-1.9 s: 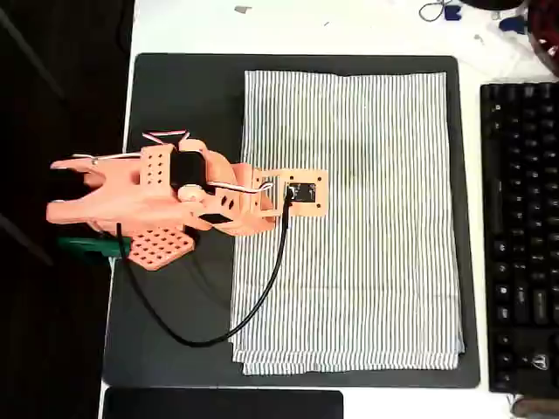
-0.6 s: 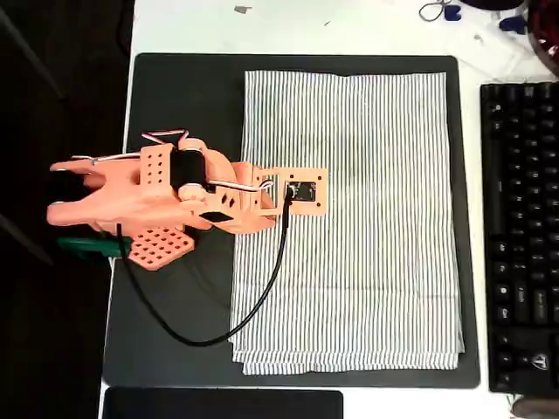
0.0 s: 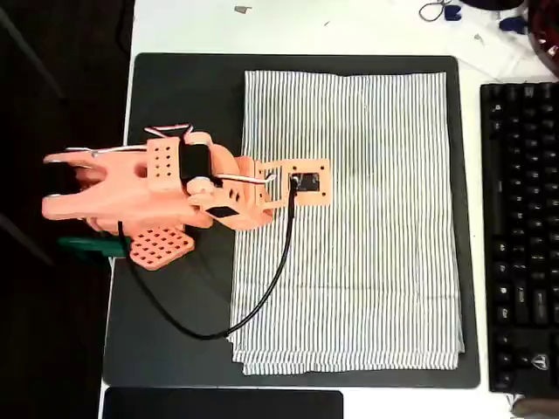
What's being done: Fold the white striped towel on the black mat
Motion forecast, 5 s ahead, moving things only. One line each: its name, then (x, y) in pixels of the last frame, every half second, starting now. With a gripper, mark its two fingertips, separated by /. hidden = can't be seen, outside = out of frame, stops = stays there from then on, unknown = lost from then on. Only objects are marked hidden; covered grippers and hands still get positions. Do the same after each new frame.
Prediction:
white striped towel: (346, 223) (346, 223) (346, 223) (346, 223) (346, 223) (346, 223) (344, 225) (347, 225) (349, 247) (349, 283) (347, 296)
pink robot gripper: (274, 196)/(273, 187) (282, 162)/(281, 139) (297, 135)/(295, 104) (320, 117)/(319, 87) (344, 100)/(344, 71) (348, 93)/(348, 80) (341, 89)/(342, 82) (352, 88)/(354, 81) (362, 137)/(364, 130) (361, 226)/(363, 219) (358, 293)/(360, 286)

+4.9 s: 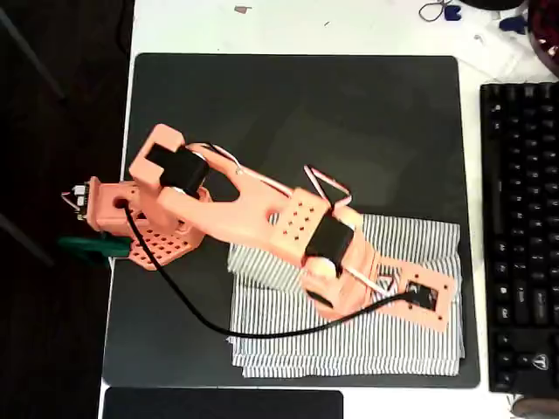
white striped towel: (347, 296) (347, 297) (347, 298) (347, 299) (347, 299) (347, 299) (347, 301) (334, 293) (343, 291) (375, 295) (395, 297)
pink robot gripper: (360, 284)/(362, 277) (351, 330)/(354, 321) (344, 311)/(349, 292) (323, 280)/(334, 254) (261, 293)/(280, 274) (240, 298)/(269, 290) (245, 301)/(259, 297) (251, 281)/(260, 278) (336, 272)/(344, 270) (416, 284)/(432, 281) (449, 295)/(482, 280)

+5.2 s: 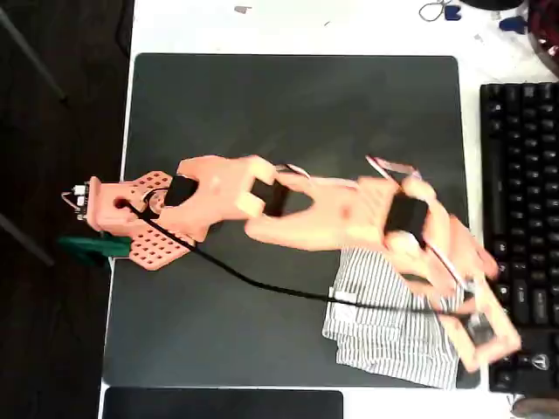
white striped towel: (397, 297) (399, 297) (401, 297) (401, 294) (403, 293) (404, 278) (399, 236) (396, 222) (396, 221) (404, 219) (404, 219)
pink robot gripper: (453, 296)/(494, 274) (435, 276)/(462, 254) (418, 256)/(429, 233) (413, 225)/(417, 203) (411, 228)/(411, 218) (413, 212)/(414, 204) (410, 172)/(410, 164) (393, 160)/(393, 152) (397, 158)/(397, 147) (446, 152)/(446, 118) (351, 183)/(350, 152)

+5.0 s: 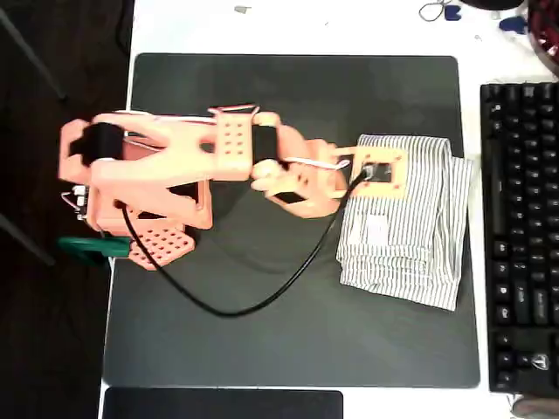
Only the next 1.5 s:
pink robot gripper: (351, 183)/(350, 152) (306, 196)/(306, 181) (292, 200)/(292, 187) (278, 204)/(278, 194)

